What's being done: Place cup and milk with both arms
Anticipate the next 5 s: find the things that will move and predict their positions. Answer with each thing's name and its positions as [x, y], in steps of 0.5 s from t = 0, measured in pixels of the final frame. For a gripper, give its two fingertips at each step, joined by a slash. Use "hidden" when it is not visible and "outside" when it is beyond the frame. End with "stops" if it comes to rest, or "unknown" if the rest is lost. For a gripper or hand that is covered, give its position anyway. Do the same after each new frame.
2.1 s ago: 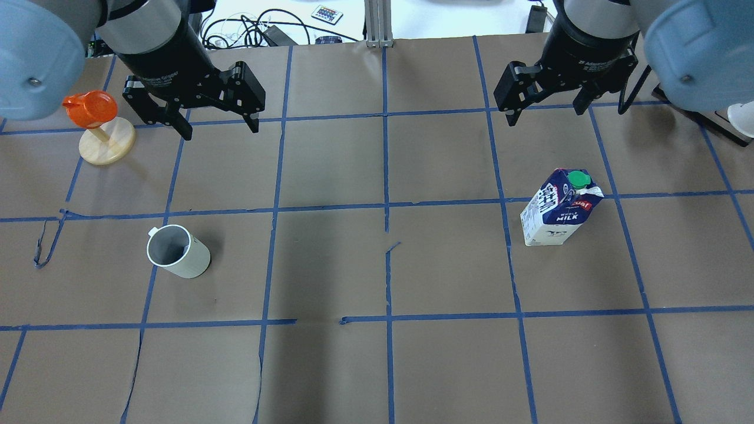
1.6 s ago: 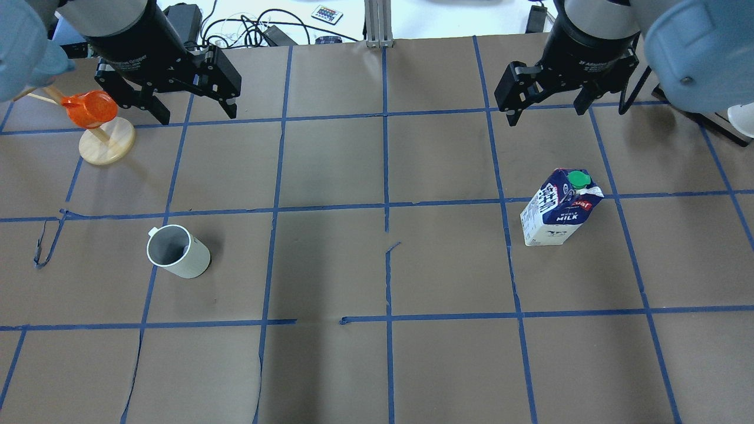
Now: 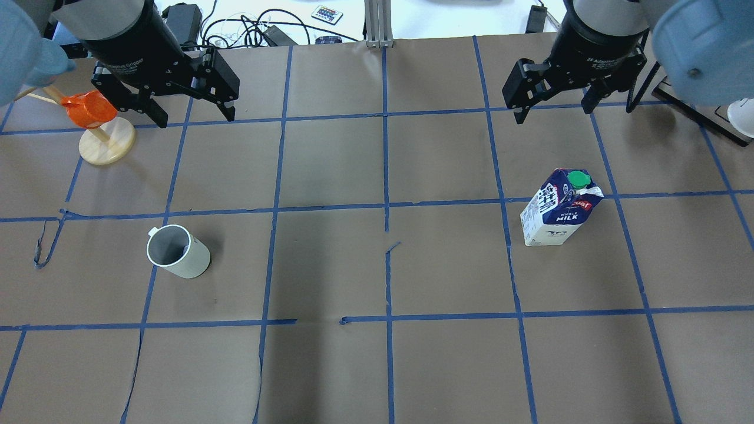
white mug: [179, 251] [179, 251] [179, 251] [179, 251] [179, 251] [180, 250] [189, 242] [267, 226] [349, 271] [372, 292] [379, 305]
milk carton with green cap: [560, 208] [560, 208] [560, 208] [560, 208] [565, 202] [565, 184] [548, 167] [519, 165] [510, 166] [501, 175] [490, 189]
robot's left gripper: [168, 123]/[230, 116] [168, 133]/[230, 127] [164, 180]/[221, 171] [151, 236]/[200, 221] [169, 250]/[207, 237] [186, 247]/[201, 242] [200, 232]/[202, 232] [278, 207]/[279, 206] [372, 246]/[374, 245] [397, 287]/[399, 285] [385, 280]/[405, 263]
robot's right gripper: [520, 118]/[582, 110] [533, 118]/[594, 111] [549, 157]/[602, 154] [545, 192]/[593, 190] [559, 190]/[580, 188] [572, 155]/[588, 154] [546, 145]/[562, 145] [518, 143]/[532, 143] [506, 144]/[521, 145] [498, 149]/[514, 150] [486, 166]/[501, 166]

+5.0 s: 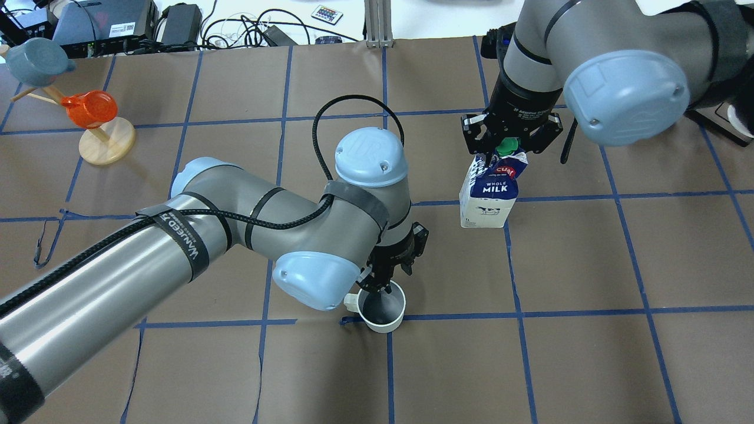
milk carton with green cap: [491, 186] [480, 221] [463, 257] [447, 279] [439, 285] [434, 284] [429, 281] stops
robot's left gripper: [388, 284]/[405, 269] [334, 226]/[382, 205] [223, 171]/[283, 165] [161, 134]/[222, 134] [154, 125]/[215, 126] stops
robot's right gripper: [486, 164]/[502, 164] [481, 194]/[497, 193] [451, 236]/[467, 235] [434, 259]/[450, 259] [429, 268]/[443, 268] [426, 269]/[439, 268] [416, 269]/[436, 269] [406, 236]/[460, 234] [483, 126]/[544, 123] [513, 66]/[576, 62] [496, 78]/[559, 70]

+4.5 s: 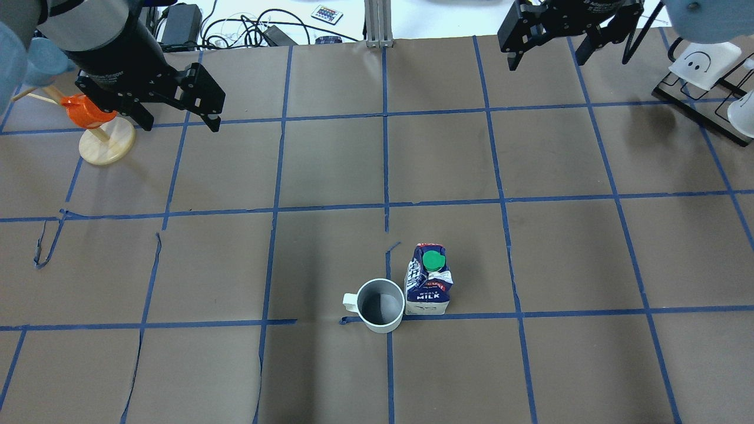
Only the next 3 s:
robot's right gripper: [513, 66]/[575, 62] [496, 78]/[559, 70] [503, 82]/[568, 72] [506, 95]/[571, 85] [525, 102]/[593, 91] stops

